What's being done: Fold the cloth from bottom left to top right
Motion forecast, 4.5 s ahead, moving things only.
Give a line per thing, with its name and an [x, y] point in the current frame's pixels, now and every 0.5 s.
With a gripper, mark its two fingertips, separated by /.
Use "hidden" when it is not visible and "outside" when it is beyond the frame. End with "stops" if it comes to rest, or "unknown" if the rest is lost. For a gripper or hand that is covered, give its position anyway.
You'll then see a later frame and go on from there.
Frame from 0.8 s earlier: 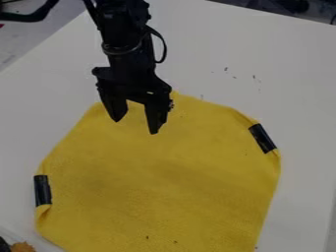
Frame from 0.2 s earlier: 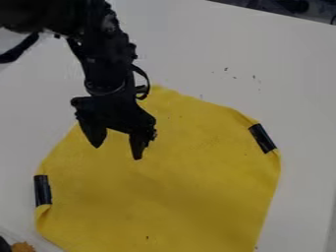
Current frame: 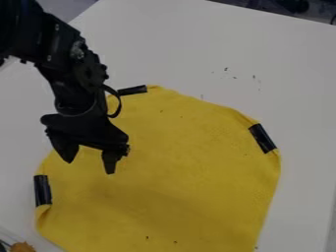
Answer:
yellow cloth: [160, 183] [160, 183] [159, 182] [158, 182] [151, 182] [143, 179] [162, 173] [166, 171] [171, 169] [173, 168]
black robot gripper: [69, 163]/[110, 174] [31, 178]/[71, 190] [9, 188]/[47, 200] [12, 190]/[45, 202] [25, 193]/[39, 198] [28, 175]/[34, 177] [75, 143]/[80, 144] [100, 143]/[105, 144] [125, 144]/[129, 145] [135, 136]/[158, 140]

